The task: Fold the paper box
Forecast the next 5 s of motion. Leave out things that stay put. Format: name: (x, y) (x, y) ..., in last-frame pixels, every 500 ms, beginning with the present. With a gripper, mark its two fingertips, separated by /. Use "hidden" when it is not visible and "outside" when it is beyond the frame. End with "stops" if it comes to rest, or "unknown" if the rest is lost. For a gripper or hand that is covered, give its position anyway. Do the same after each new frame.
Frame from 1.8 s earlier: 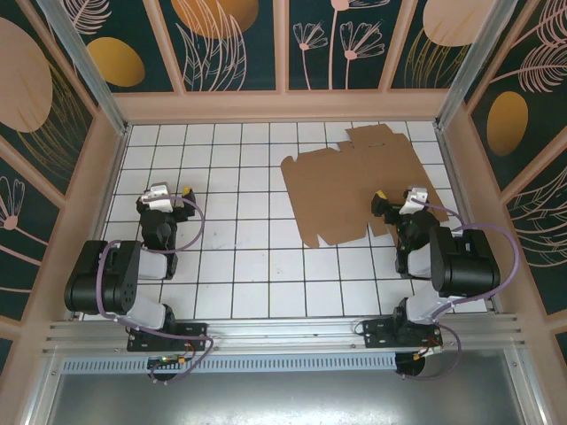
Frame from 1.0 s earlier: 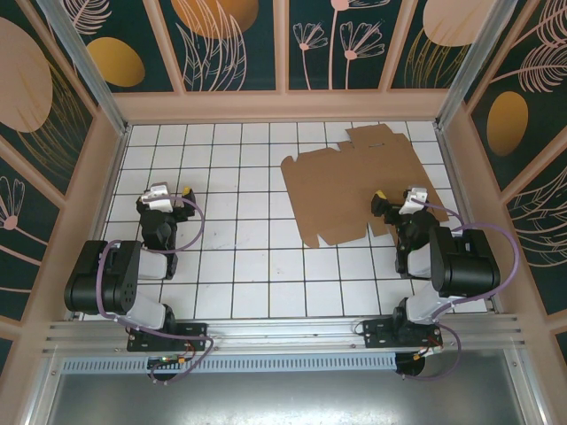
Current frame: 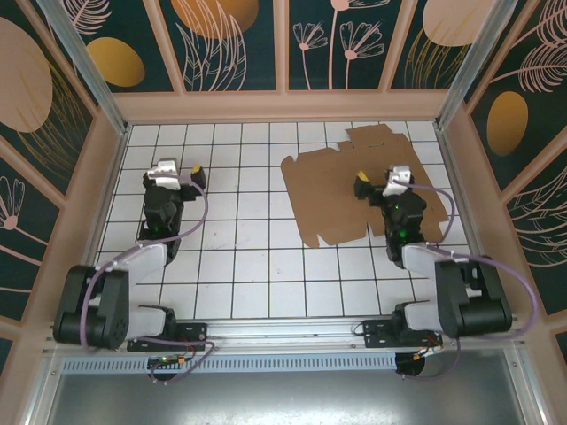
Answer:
brown cardboard box blank: (363, 189) (363, 189) (359, 190) (336, 194) (313, 199) (310, 201) (306, 201) (300, 196) (301, 192) (296, 191) (298, 187)
robot's left gripper: (161, 168)/(194, 166) (190, 148)/(222, 142) (215, 205)/(239, 193) (223, 218)/(244, 203) (236, 217)/(253, 205) (256, 212)/(258, 210) (252, 228)/(252, 228) (245, 219)/(245, 219) (257, 209)/(257, 209) (250, 203)/(250, 203) (250, 202)/(251, 202)
robot's right gripper: (363, 173)/(394, 171) (325, 137)/(357, 135) (326, 195)/(355, 198) (331, 206)/(358, 210) (286, 223)/(309, 217) (337, 203)/(363, 212) (353, 218)/(377, 233) (355, 209)/(377, 224) (346, 222)/(365, 236) (342, 224)/(353, 238) (348, 226)/(349, 229)

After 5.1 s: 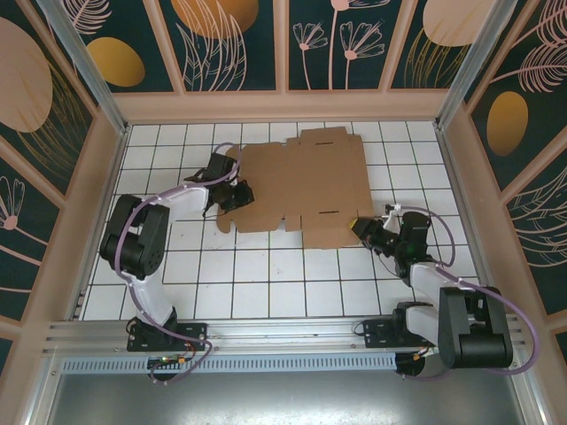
brown cardboard box blank: (299, 186) (298, 183) (297, 180) (297, 177) (299, 170) (301, 143) (304, 103) (317, 151) (330, 198) (328, 214) (315, 210)
robot's left gripper: (249, 199)/(251, 198) (299, 208)/(320, 228) (308, 214)/(320, 242) (315, 211)/(320, 225) (322, 211)/(322, 211) (311, 154)/(311, 155) (237, 147)/(238, 147) (224, 206)/(235, 192) (290, 200)/(290, 200) (311, 204)/(312, 203) (290, 207)/(290, 206)
robot's right gripper: (349, 224)/(351, 226) (350, 215)/(351, 218) (350, 211)/(352, 214) (350, 208)/(351, 211) (349, 197)/(353, 209) (398, 131)/(413, 145) (361, 138)/(382, 148) (331, 186)/(350, 190) (331, 207)/(331, 207) (319, 184)/(326, 187) (351, 213)/(354, 214)

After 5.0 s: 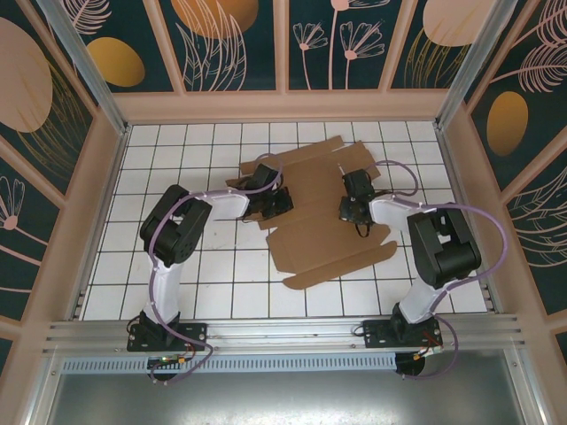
brown cardboard box blank: (315, 210) (297, 205) (285, 206) (283, 208) (282, 210) (282, 211) (280, 209) (279, 205) (278, 202) (285, 195) (286, 192)
robot's left gripper: (290, 206)/(290, 206) (281, 189)/(281, 189) (276, 192)/(276, 192) (261, 220)/(261, 220) (252, 200)/(252, 200) (260, 216)/(260, 216) (260, 213)/(260, 213) (257, 210)/(257, 210) (257, 208)/(257, 208) (265, 212)/(266, 212) (248, 215)/(248, 215)
robot's right gripper: (350, 213)/(354, 214) (307, 235)/(309, 235) (311, 197)/(319, 199) (321, 203)/(330, 205) (302, 214)/(323, 216) (328, 179)/(351, 181) (325, 182)/(337, 188) (319, 189)/(325, 195) (324, 193)/(326, 194) (329, 178)/(332, 177) (327, 164)/(331, 162)

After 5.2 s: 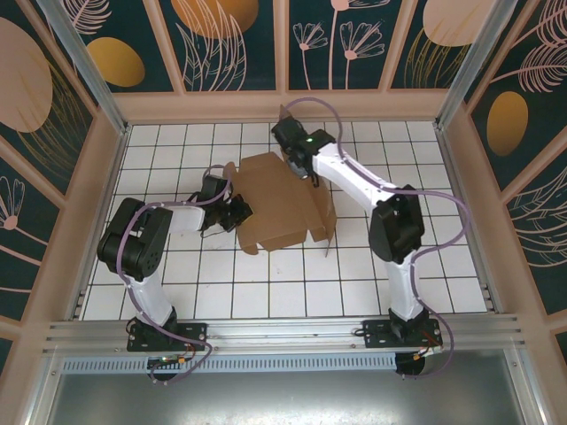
brown cardboard box blank: (286, 191) (288, 190) (290, 189) (292, 189) (296, 188) (293, 188) (295, 188) (296, 189) (293, 193) (290, 197) (277, 210)
robot's left gripper: (251, 214)/(251, 214) (255, 217)/(256, 217) (253, 214)/(253, 214) (252, 215)/(254, 213) (252, 216)/(253, 215) (251, 217)/(253, 216) (249, 210)/(253, 206) (239, 187)/(246, 179) (252, 187)/(258, 184) (263, 220)/(268, 217) (270, 218)/(275, 215)
robot's right gripper: (312, 164)/(315, 161) (270, 190)/(273, 187) (289, 168)/(294, 166) (314, 157)/(322, 153) (325, 151)/(327, 150) (317, 165)/(317, 163) (302, 157)/(305, 154) (310, 142)/(323, 134) (323, 190)/(331, 191) (317, 184)/(325, 184) (284, 195)/(292, 191)

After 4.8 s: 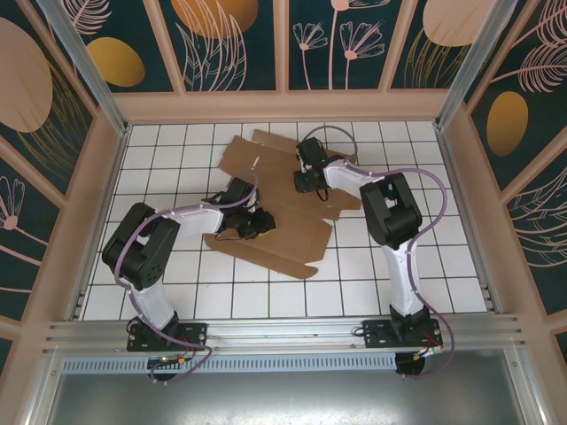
brown cardboard box blank: (283, 200) (268, 224) (268, 226) (274, 223) (280, 219) stops
robot's left gripper: (268, 230)/(273, 227) (259, 186)/(263, 184) (271, 180)/(273, 178) (272, 183)/(274, 182) (277, 181)/(278, 180) (275, 180)/(276, 179) (275, 180)/(276, 179) stops
robot's right gripper: (300, 186)/(309, 184) (283, 205)/(291, 202) (317, 165)/(332, 168) (316, 193)/(330, 195) (323, 178)/(338, 180) (322, 145)/(339, 148) (315, 159)/(327, 162) (299, 157)/(310, 158) (297, 159)/(308, 161) (314, 143)/(329, 145) (346, 170)/(359, 178)

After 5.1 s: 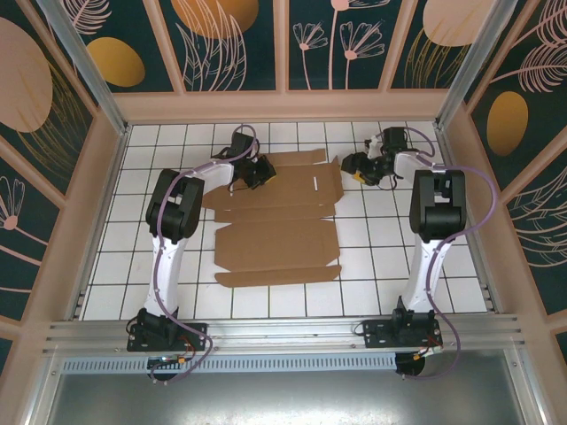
robot's left gripper: (273, 176)/(274, 175) (274, 176)/(275, 175) (274, 177)/(275, 176) (274, 176)/(275, 176) (274, 176)/(275, 175) (278, 175)/(279, 175) (278, 178)/(279, 178) (278, 178)/(278, 177) (271, 179)/(273, 177) (263, 187)/(265, 185) (262, 187)/(264, 186)
robot's right gripper: (341, 169)/(353, 176) (331, 173)/(341, 181) (337, 173)/(346, 184) (327, 175)/(334, 184) (323, 182)/(326, 184) (315, 168)/(320, 168) (293, 176)/(302, 172) (299, 177)/(307, 173) (322, 163)/(326, 162) (312, 166)/(317, 164) (293, 171)/(299, 168)

